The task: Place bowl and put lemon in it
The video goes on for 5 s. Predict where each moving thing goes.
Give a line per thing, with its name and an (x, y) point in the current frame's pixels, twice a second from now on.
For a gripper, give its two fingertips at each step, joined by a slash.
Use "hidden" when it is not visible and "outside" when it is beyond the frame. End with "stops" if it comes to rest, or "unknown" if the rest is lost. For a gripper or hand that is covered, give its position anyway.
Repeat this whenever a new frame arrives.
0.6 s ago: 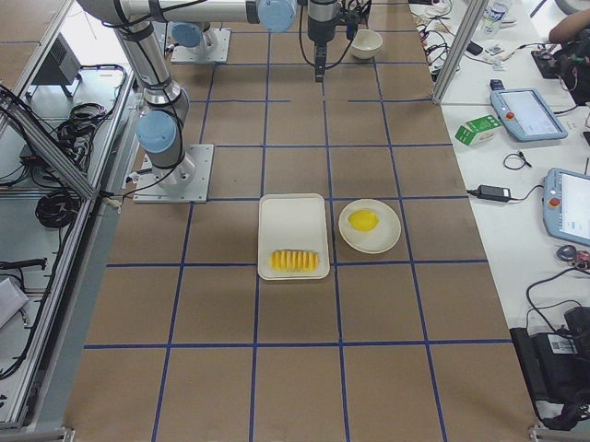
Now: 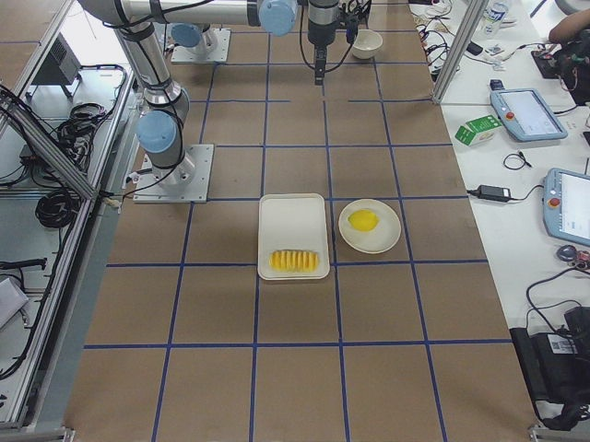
white bowl: (365, 44) hidden hidden (365, 44) (365, 44) (363, 48) (355, 61) (346, 74) (340, 84) stops
yellow lemon: (363, 220) (363, 220) (363, 220) (363, 220) (363, 220) (363, 220) (362, 218) (360, 216) (358, 206) (354, 171) (349, 136)
left gripper: (319, 85)/(319, 79) (334, 115)/(333, 108) (348, 145)/(347, 137) (361, 186)/(360, 179) (365, 213)/(364, 205) (367, 226)/(366, 218) (365, 225)/(364, 216) (364, 224)/(363, 215) (362, 214)/(361, 205) (356, 179)/(356, 170) (351, 143)/(350, 136)
right gripper: outside outside outside (363, 24)/(362, 20) (365, 39)/(364, 34) (362, 46)/(361, 42) (351, 56)/(351, 52) (341, 65)/(341, 62) (333, 73)/(333, 69) outside outside

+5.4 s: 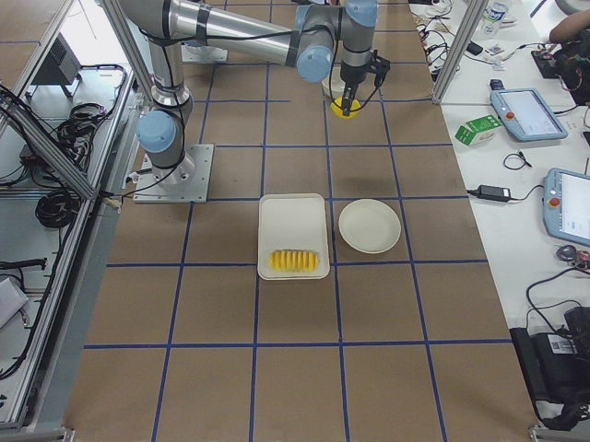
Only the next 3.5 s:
yellow lemon: (346, 108) (342, 89) (339, 70) (339, 72) (339, 81) stops
left gripper: (347, 115)/(346, 108) (343, 95)/(342, 88) (339, 75)/(338, 69) (340, 76)/(339, 70) (341, 84)/(340, 77) (343, 85)/(342, 78) (343, 90)/(342, 83) (342, 99)/(341, 92)

